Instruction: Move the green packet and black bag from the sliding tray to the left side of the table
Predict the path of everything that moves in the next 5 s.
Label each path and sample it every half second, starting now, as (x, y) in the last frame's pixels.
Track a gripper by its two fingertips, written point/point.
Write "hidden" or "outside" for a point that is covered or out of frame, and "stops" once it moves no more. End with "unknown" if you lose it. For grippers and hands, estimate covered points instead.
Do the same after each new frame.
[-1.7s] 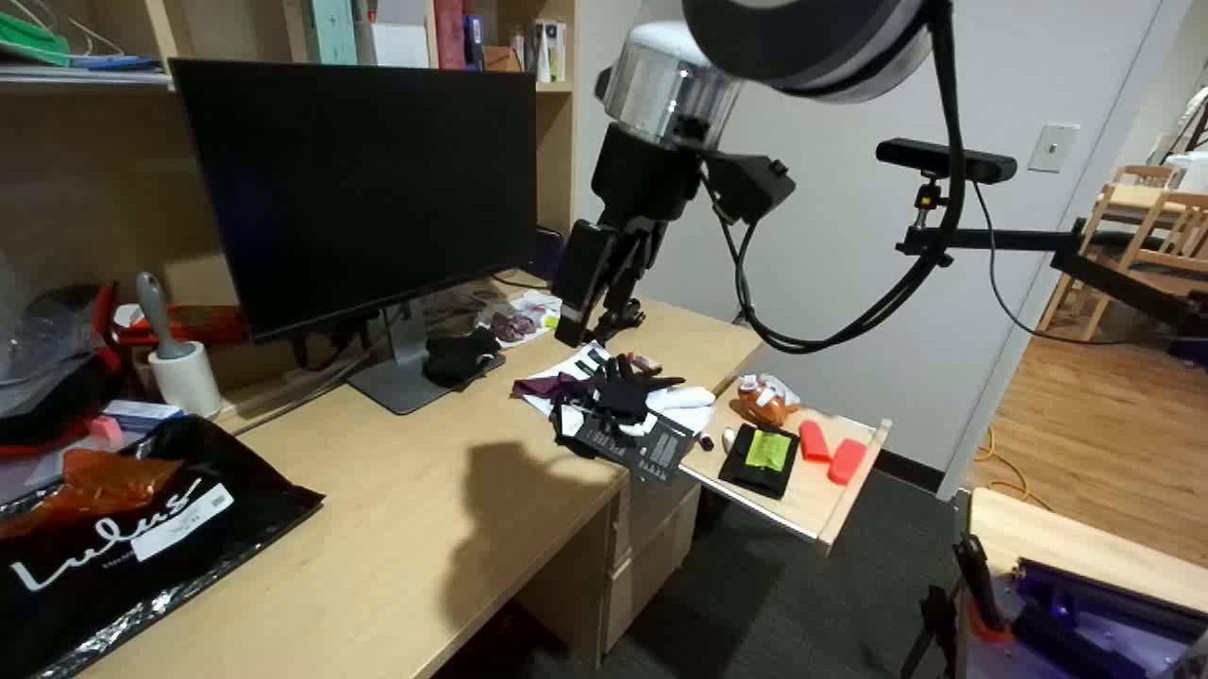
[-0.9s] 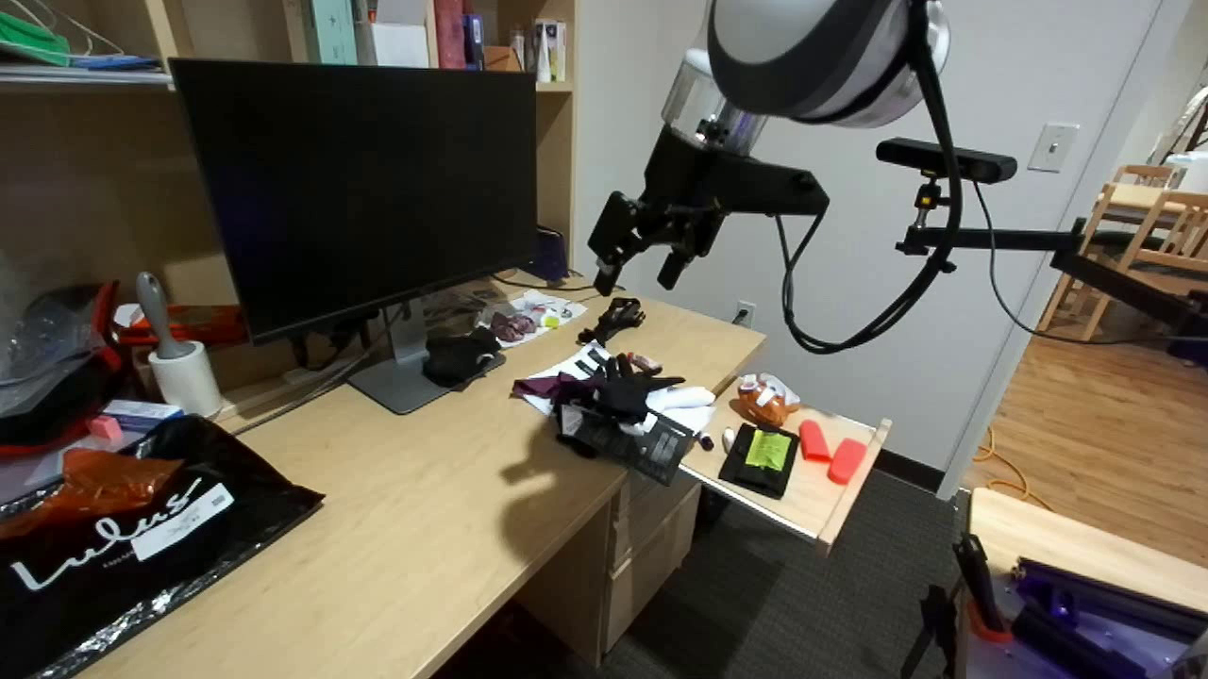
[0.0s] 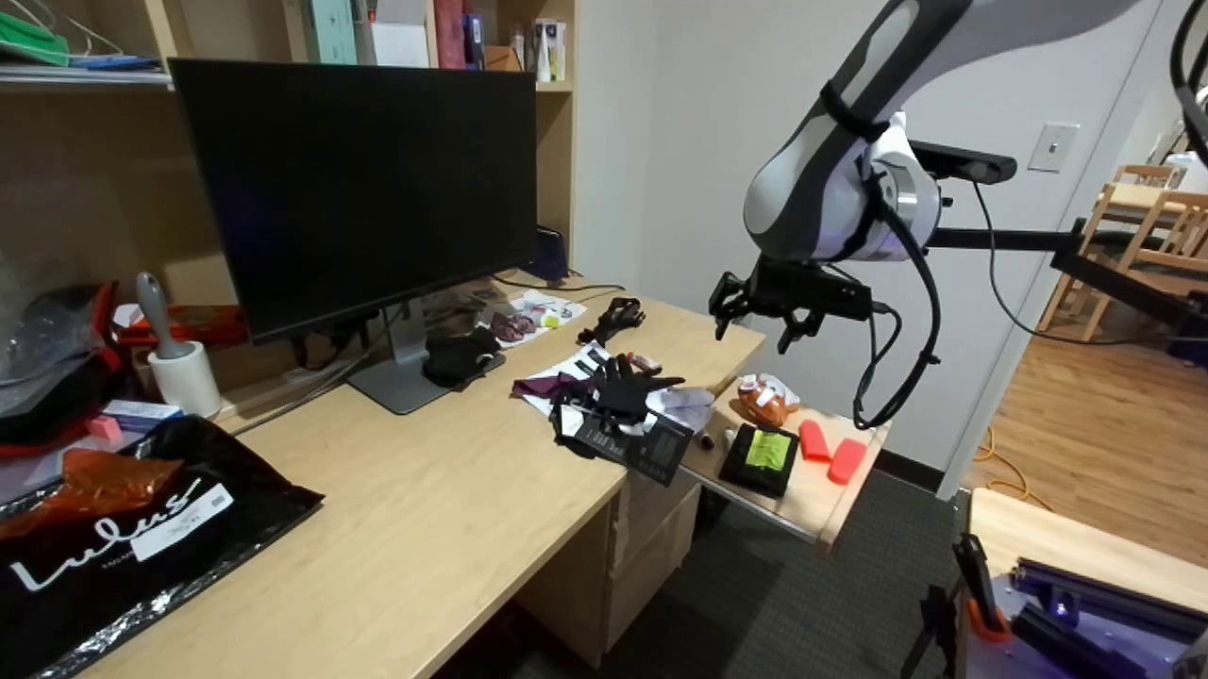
green packet: (766, 451) (766, 451) (766, 451) (766, 451) (766, 451) (764, 450) (759, 447) (761, 436) (774, 417) (740, 393) (698, 367)
gripper: (778, 350)/(721, 338) (779, 365)/(721, 352) (803, 398)/(743, 389) (803, 428)/(748, 417) (795, 446)/(745, 430) (790, 456)/(743, 436) (776, 460)/(747, 445) (766, 454)/(752, 447) (781, 435)/(765, 428) (785, 398)/(768, 391) (709, 378)/(691, 373)

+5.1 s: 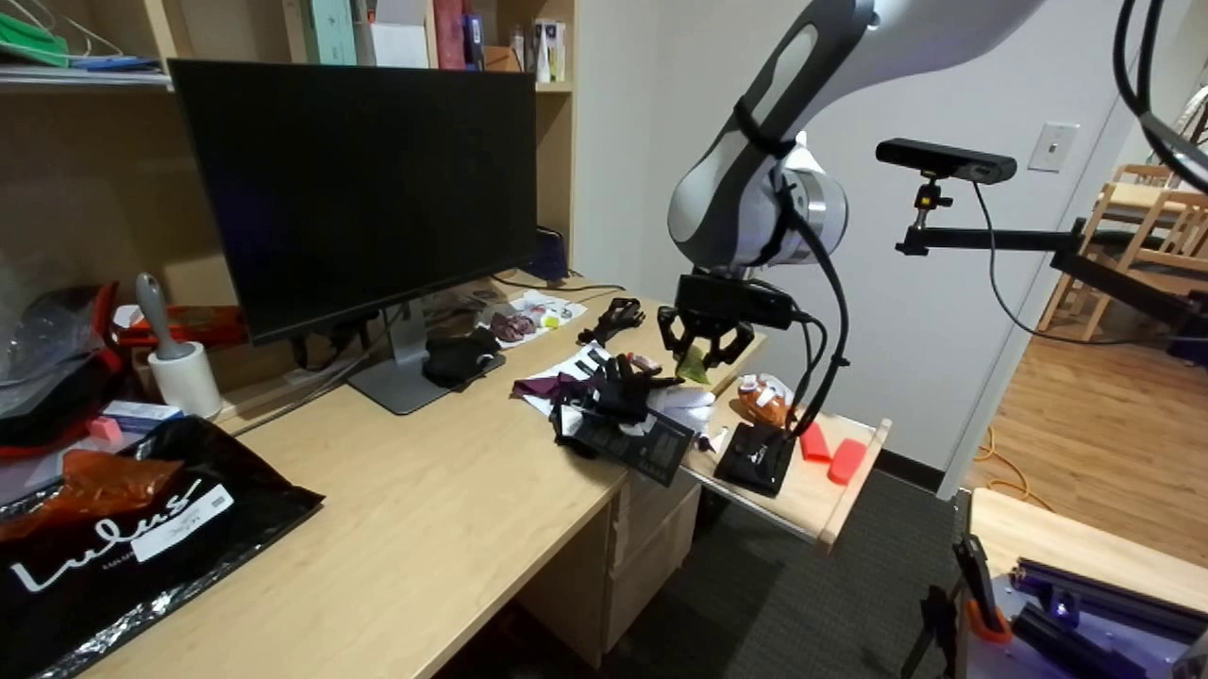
green packet: (693, 364) (651, 377) (646, 377) (518, 414) (417, 521) (391, 566) (372, 600) hidden hidden hidden hidden
gripper: (697, 378)/(679, 374) (658, 389)/(639, 387) (652, 389)/(633, 388) (522, 419)/(499, 421) (411, 523)/(391, 531) (375, 548)/(355, 557) (359, 621)/(337, 635) (332, 677)/outside outside outside outside

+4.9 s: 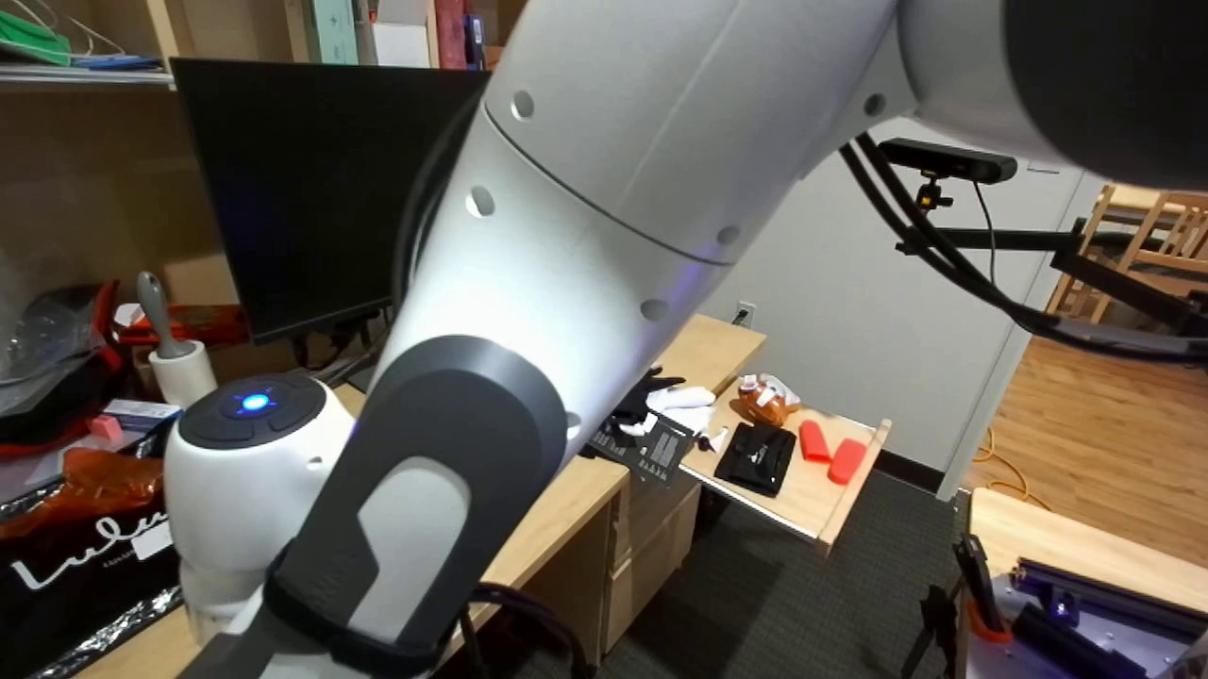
gripper: outside (300, 638)/outside (353, 490)/(253, 519) (510, 414)/(434, 416) (541, 406)/(467, 404) (568, 414)/(496, 412) (640, 390)/(578, 379) (704, 397)/(652, 374) (748, 437)/(704, 408) (768, 441)/(729, 408) (785, 461)/(742, 430)

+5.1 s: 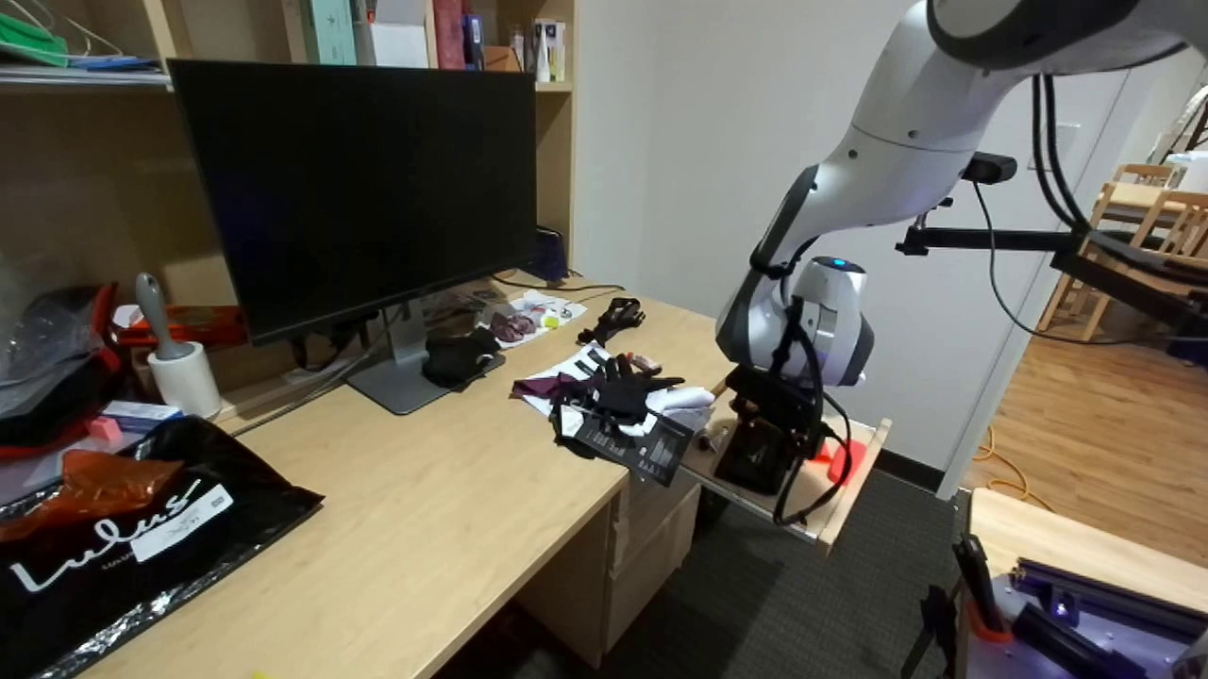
small black bag: (755, 458) (746, 455) (741, 442) (737, 428) (732, 415) (657, 403) (588, 394) (573, 403) (511, 491) (473, 564) (472, 583)
gripper: (788, 466)/(744, 436) (774, 474)/(728, 448) (752, 477)/(719, 460) (731, 464)/(721, 458) (739, 430)/(736, 428) (707, 368)/(703, 365) (599, 395)/(594, 393) (600, 397)/(595, 395) (526, 467)/(521, 466) (492, 570)/(487, 573) (498, 570)/(493, 573)

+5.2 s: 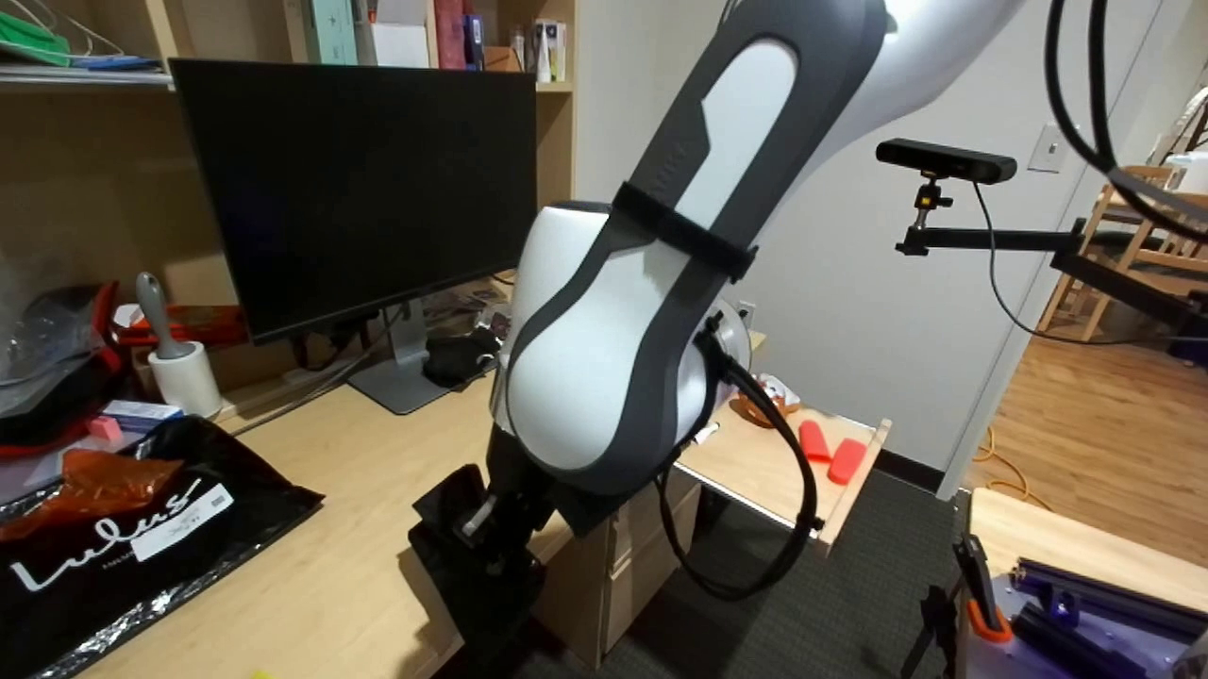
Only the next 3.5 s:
small black bag: (474, 585) (417, 604) (360, 625) (307, 651) stops
gripper: (504, 569)/(499, 573) (437, 589)/(432, 593) (392, 621)/(386, 625) outside (360, 666)/outside (365, 616)/(280, 670) (447, 532)/(366, 575) (555, 440)/(487, 460)

